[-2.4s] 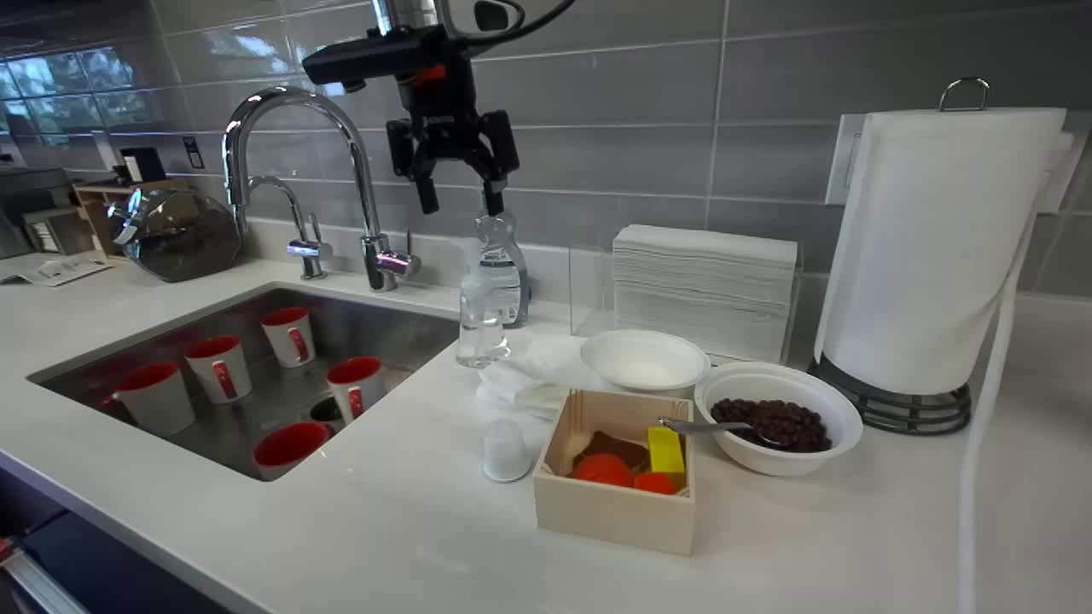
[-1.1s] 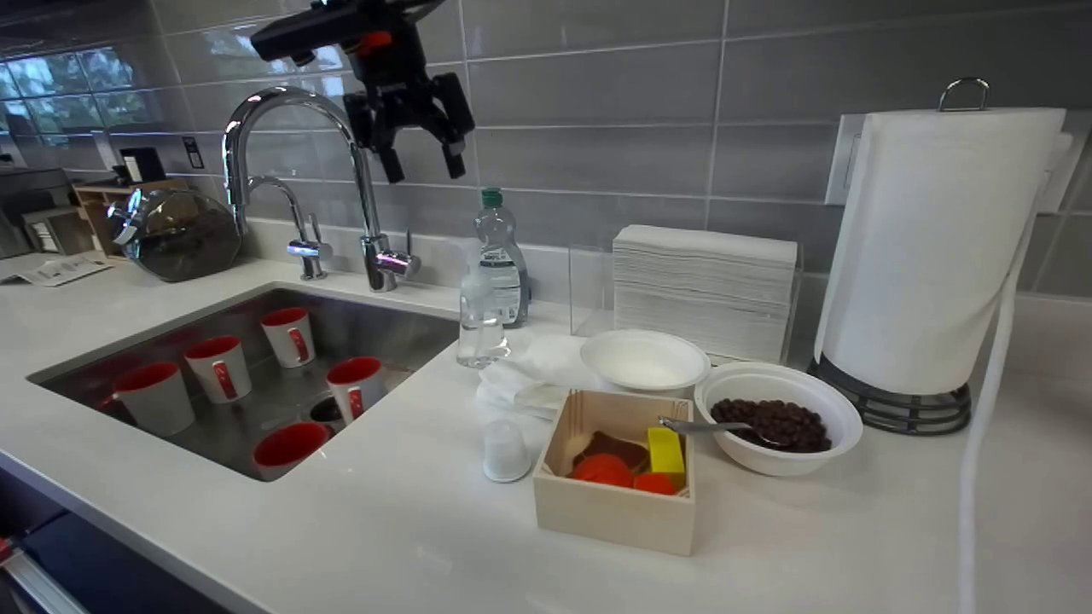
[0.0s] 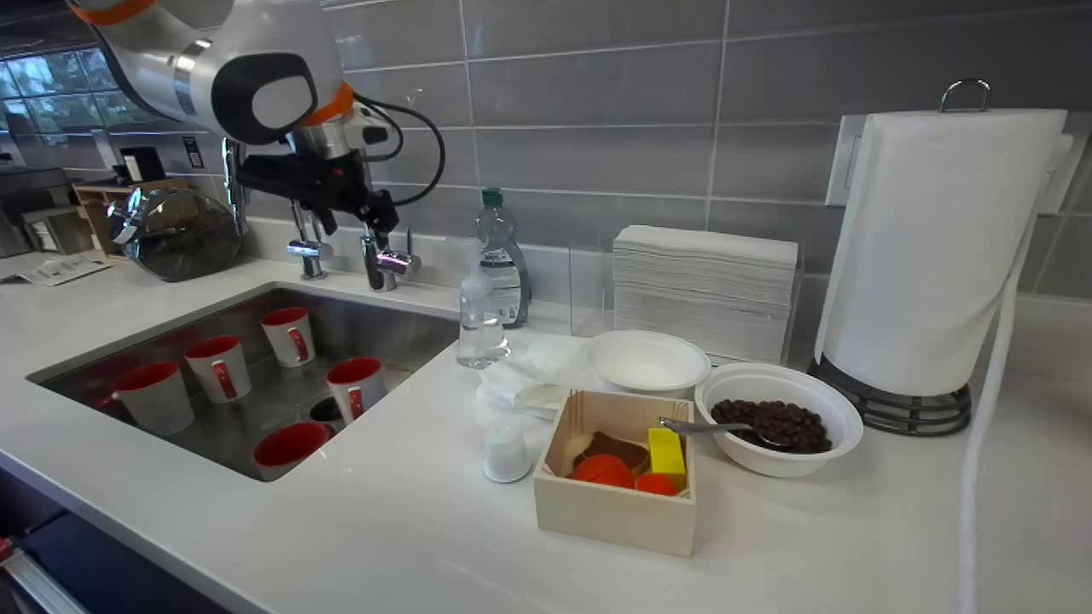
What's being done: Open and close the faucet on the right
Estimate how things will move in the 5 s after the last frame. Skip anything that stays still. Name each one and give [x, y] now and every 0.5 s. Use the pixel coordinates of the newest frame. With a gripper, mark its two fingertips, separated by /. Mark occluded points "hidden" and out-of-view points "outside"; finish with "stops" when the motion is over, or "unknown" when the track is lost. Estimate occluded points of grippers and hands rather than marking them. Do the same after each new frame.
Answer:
gripper: [382, 244]/[334, 232] [398, 252]/[352, 239] [429, 256]/[384, 244] [426, 255]/[383, 241] [424, 253]/[385, 240] [414, 242]/[402, 238] [413, 236]/[413, 236] [404, 245]/[404, 245] [393, 254]/[393, 254] [387, 258]/[387, 258] [370, 257]/[370, 257]

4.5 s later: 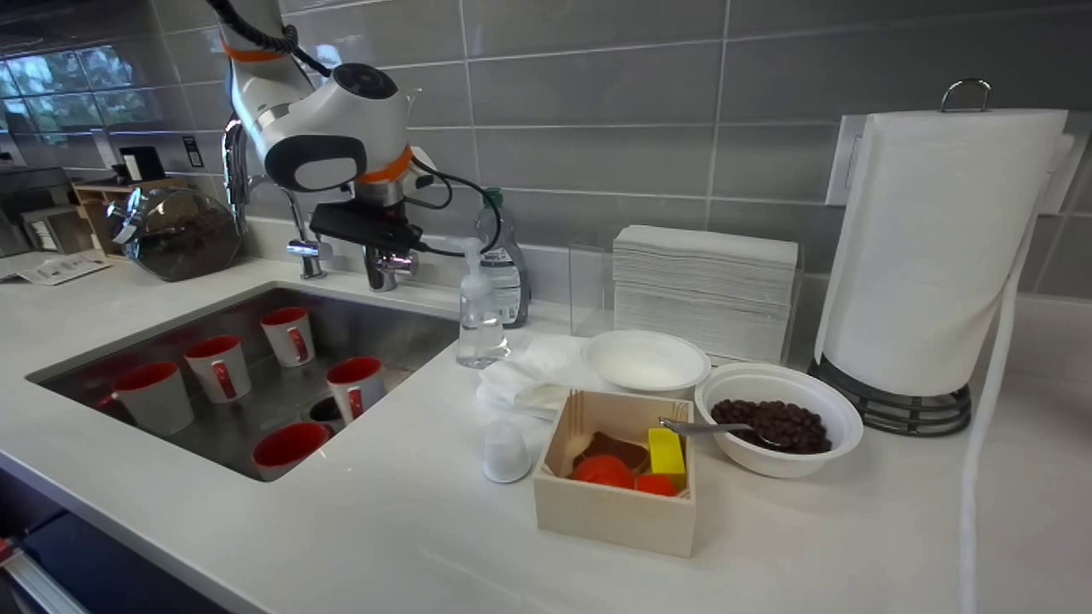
gripper: [387, 258]/[387, 258] [369, 258]/[369, 258] [377, 267]/[377, 267] [386, 269]/[386, 269] [403, 266]/[403, 266] [403, 266]/[403, 266] [409, 249]/[409, 249] [429, 254]/[429, 254] [427, 264]/[427, 264] [416, 268]/[416, 268] [402, 270]/[402, 270]

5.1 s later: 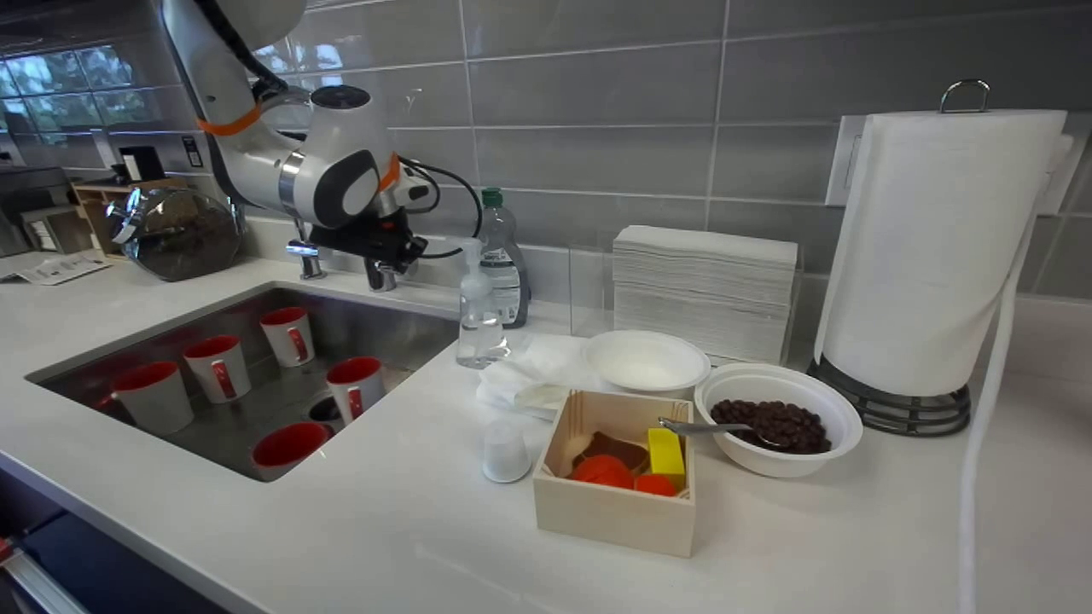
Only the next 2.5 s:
gripper: [401, 269]/[401, 269] [400, 269]/[400, 269] [397, 255]/[397, 255] [394, 209]/[392, 209] [408, 181]/[372, 180] [419, 165]/[364, 168]

